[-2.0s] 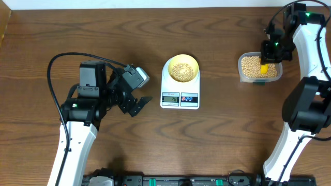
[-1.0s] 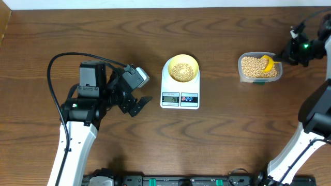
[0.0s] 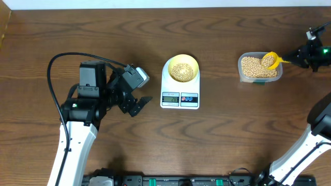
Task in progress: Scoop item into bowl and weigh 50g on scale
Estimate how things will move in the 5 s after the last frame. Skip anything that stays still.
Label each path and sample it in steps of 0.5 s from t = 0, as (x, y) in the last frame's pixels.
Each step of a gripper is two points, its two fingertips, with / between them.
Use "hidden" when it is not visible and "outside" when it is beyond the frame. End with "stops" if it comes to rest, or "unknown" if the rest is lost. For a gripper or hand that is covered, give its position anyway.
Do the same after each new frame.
yellow measuring scoop: (277, 60) (261, 54) (245, 48) (220, 49) (200, 56) (192, 59) (190, 56) (189, 57) (188, 59) (193, 51) (240, 37)
robot's right gripper: (284, 57)/(284, 57) (282, 54)/(282, 54) (257, 44)/(257, 44) (226, 45)/(226, 45) (205, 51)/(205, 51) (194, 55)/(194, 55) (189, 51)/(189, 51) (188, 54)/(188, 54) (183, 56)/(183, 56) (190, 46)/(190, 46) (240, 33)/(240, 33)

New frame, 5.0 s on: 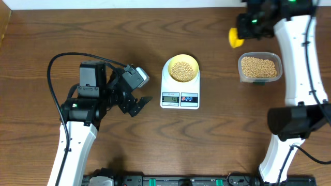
yellow measuring scoop: (240, 37) (273, 44) (272, 56) (265, 53) (253, 43) (241, 41) (273, 49) (273, 57) (272, 63) (274, 68) (273, 72)
robot's right gripper: (240, 33)/(240, 33) (279, 39)/(279, 39) (280, 57)/(280, 57) (270, 54)/(270, 54) (252, 37)/(252, 37) (245, 37)/(245, 37) (278, 44)/(278, 44) (277, 53)/(277, 53) (272, 55)/(277, 59) (269, 60)/(282, 69) (270, 65)/(287, 77)

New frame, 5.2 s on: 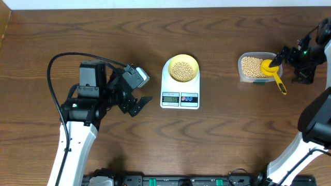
robot's right gripper: (271, 65)/(291, 79) (275, 62)/(296, 75) (288, 38)/(311, 51) (290, 33)/(313, 46) (291, 28)/(314, 40) (289, 25)/(308, 38) (308, 16)/outside (310, 13)/outside (303, 7)/outside (281, 32)/(321, 31) (269, 74)/(306, 75)

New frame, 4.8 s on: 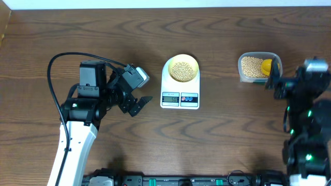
robot's left gripper: (134, 76)/(150, 97) (134, 76)/(150, 97) (134, 76)/(150, 97) (134, 76)/(150, 97) (134, 76)/(150, 97) (134, 76)/(150, 97) (134, 76)/(150, 97) (134, 77)/(150, 99) (129, 82)/(148, 106) (106, 81)/(136, 94) (99, 95)/(128, 99)
robot's right gripper: (273, 60)/(311, 60) (260, 90)/(294, 89) (254, 99)/(285, 99) (251, 104)/(281, 103) stops

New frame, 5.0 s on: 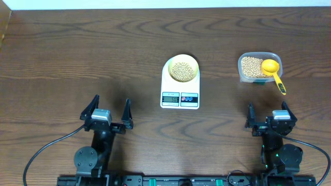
robot's left gripper: (99, 95)/(128, 99) (100, 99)/(127, 102) (102, 104)/(129, 106) stops

